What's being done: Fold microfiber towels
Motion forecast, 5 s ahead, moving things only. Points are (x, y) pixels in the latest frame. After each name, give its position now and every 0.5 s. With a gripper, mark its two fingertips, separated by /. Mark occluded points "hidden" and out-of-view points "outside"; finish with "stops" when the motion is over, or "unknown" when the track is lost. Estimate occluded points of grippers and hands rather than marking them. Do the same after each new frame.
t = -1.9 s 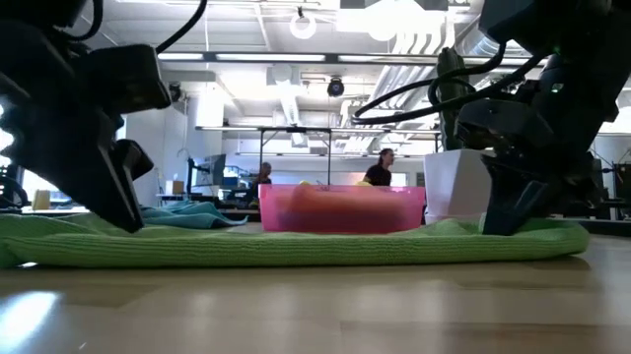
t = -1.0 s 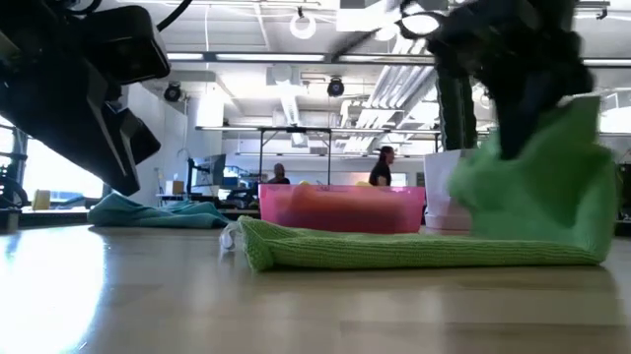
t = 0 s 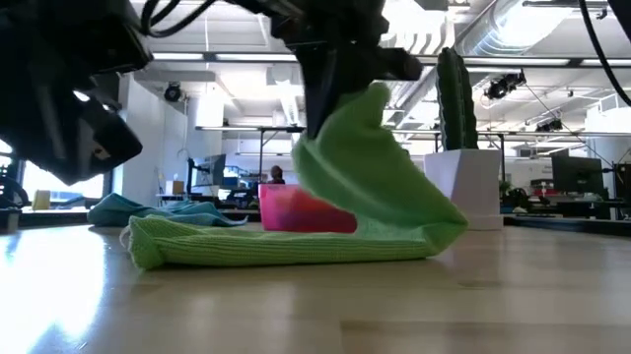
green microfiber towel: (325, 206) (281, 218) (262, 228) (246, 235) (246, 235) (247, 235) (248, 235) (248, 237) (248, 237) (245, 237) (240, 220)
robot's left gripper: (64, 171)/(43, 158) outside outside outside (165, 161)/(159, 152) (203, 204)/(199, 197) (195, 260)/(190, 257) (189, 266)/(182, 264) (191, 264)/(185, 263) (193, 264)/(186, 262) (161, 190)/(149, 177)
robot's right gripper: (316, 140)/(316, 140) (244, 178)/(244, 178) (163, 145)/(194, 159) (299, 141)/(318, 145) (425, 165)/(428, 155) (427, 196)/(442, 203) (409, 205)/(425, 218) (369, 169)/(392, 196) (340, 217)/(369, 246) (322, 228)/(341, 252) (322, 240)/(323, 240)

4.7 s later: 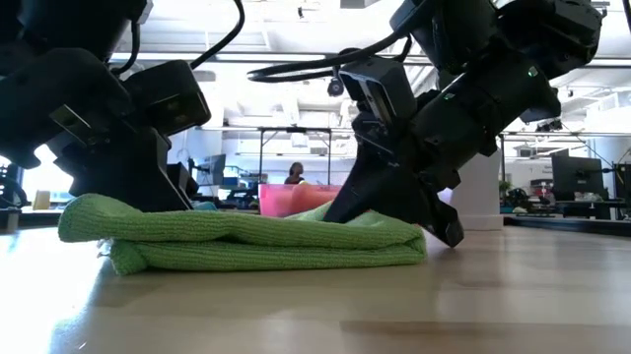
green microfiber towel: (244, 237) (238, 209) (242, 185) (291, 175) (320, 177) (327, 184) stops
light lime microfiber towel: hidden hidden hidden hidden hidden hidden hidden hidden (15, 225) (31, 232) (48, 238)
robot's left gripper: (194, 261)/(187, 259) (123, 91)/(103, 68) outside outside outside (95, 2)/outside outside outside outside (124, 184)/(110, 177) outside
robot's right gripper: (330, 238)/(336, 245) (313, 223)/(313, 223) (266, 136)/(266, 136) (324, 167)/(324, 167) (357, 167)/(358, 167) (353, 159)/(372, 158) (335, 134)/(353, 139) (289, 72)/(308, 87) (275, 37)/(295, 61) stops

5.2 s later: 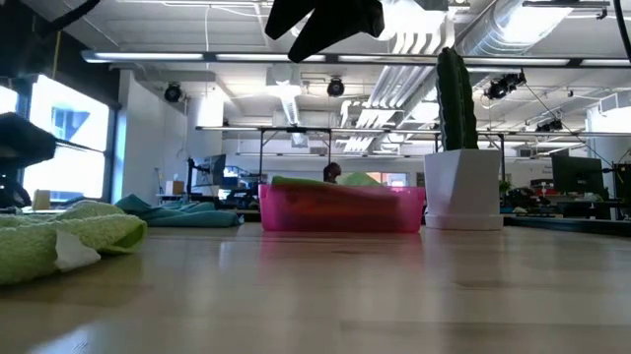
light lime microfiber towel: (54, 241) (85, 248) (169, 249) (273, 244) (287, 243) (300, 242) (308, 242) (308, 242) (308, 242) (317, 195) (314, 165)
robot's left gripper: outside outside (136, 234)/(117, 235) (256, 215)/(249, 217) (203, 174)/(186, 168) (88, 162)/(39, 149) (92, 166)/(44, 152) (90, 167)/(44, 152) (95, 161)/(48, 145) (261, 20)/(232, 12) (322, 43)/(308, 39)
robot's right gripper: (271, 36)/(291, 58) (262, 27)/(282, 51) (264, 6)/(287, 39) outside/(319, 40) (306, 63)/(328, 117) (388, 177)/(363, 186) (361, 234)/(350, 214) (374, 276)/(361, 255) (366, 261)/(366, 260) (344, 126)/(344, 126) (326, 36)/(326, 36)

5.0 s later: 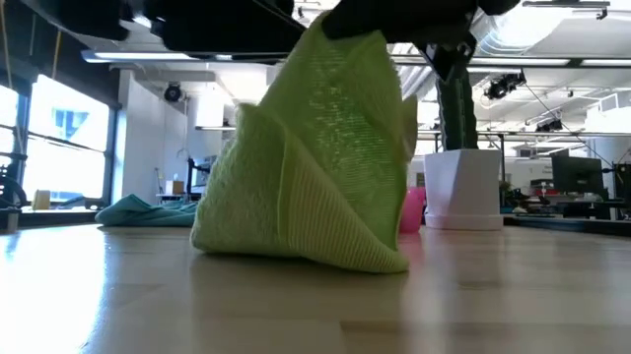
light lime microfiber towel: (314, 165) (326, 152) (338, 139) (360, 117) (356, 74) (387, 88) (361, 127) (345, 119) (339, 131) (301, 220) (277, 238)
robot's left gripper: (322, 43)/(308, 39) (293, 114)/(284, 111) (290, 126)/(287, 125) (311, 21)/(311, 20) outside outside outside outside (233, 5)/(233, 5) (114, 180)/(99, 178) (68, 134)/outside
robot's right gripper: (326, 36)/(326, 36) outside outside outside outside outside outside (392, 1)/(392, 1) (439, 49)/(439, 49) (488, 93)/(473, 114) (448, 105)/(443, 126)

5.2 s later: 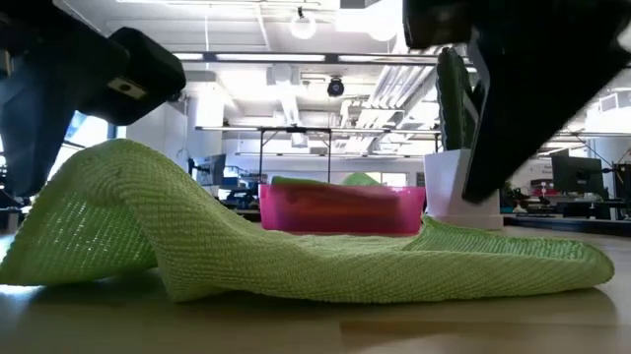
light lime microfiber towel: (266, 246) (266, 246) (261, 248) (261, 248) (283, 225) (295, 202) (300, 195) (316, 180) (269, 150) (285, 212) (267, 227)
robot's left gripper: (15, 176)/outside (91, 176)/outside (65, 185)/outside (28, 169)/outside (115, 150)/(30, 145) (97, 258)/outside (113, 308)/(42, 342) (35, 281)/(33, 281) outside outside (48, 214)/(48, 214)
robot's right gripper: (469, 198)/(466, 202) (437, 260)/(438, 259) (418, 245)/(418, 248) (420, 235)/(420, 235) (413, 155)/(413, 155) (418, 84)/(418, 84) (422, 71)/(422, 71) (450, 50)/(450, 50) (462, 30)/(462, 30) (405, 90)/(405, 90) (374, 169)/(374, 169)

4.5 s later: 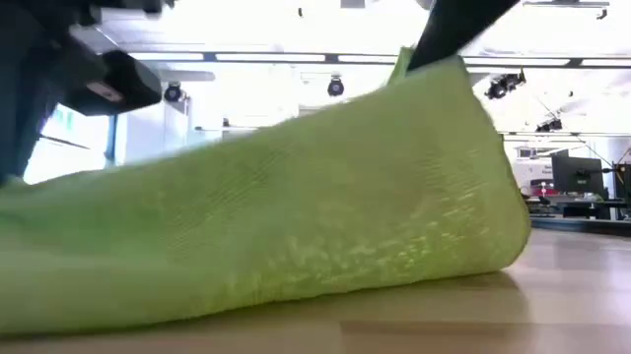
light lime microfiber towel: (286, 211) (269, 226) (251, 241) (251, 241) (256, 239) (254, 250) (254, 250) (254, 250) (254, 250) (252, 249) (330, 246)
robot's left gripper: outside (44, 214)/(43, 214) (62, 213)/(62, 213) (86, 208)/(86, 208) (127, 204)/(127, 204) (150, 196)/(137, 202) (82, 202)/(38, 209) (74, 251)/(36, 267) (64, 254)/(28, 270) (77, 251)/(41, 265) (103, 233)/(74, 247)
robot's right gripper: (409, 80)/(409, 80) (375, 168)/(375, 168) (358, 170)/(358, 170) (366, 177)/(366, 177) (382, 183)/(382, 183) (388, 182)/(392, 179) (442, 182)/(450, 180) (446, 205)/(460, 203) (424, 266)/(445, 269) (409, 257)/(429, 262) (436, 264)/(436, 264)

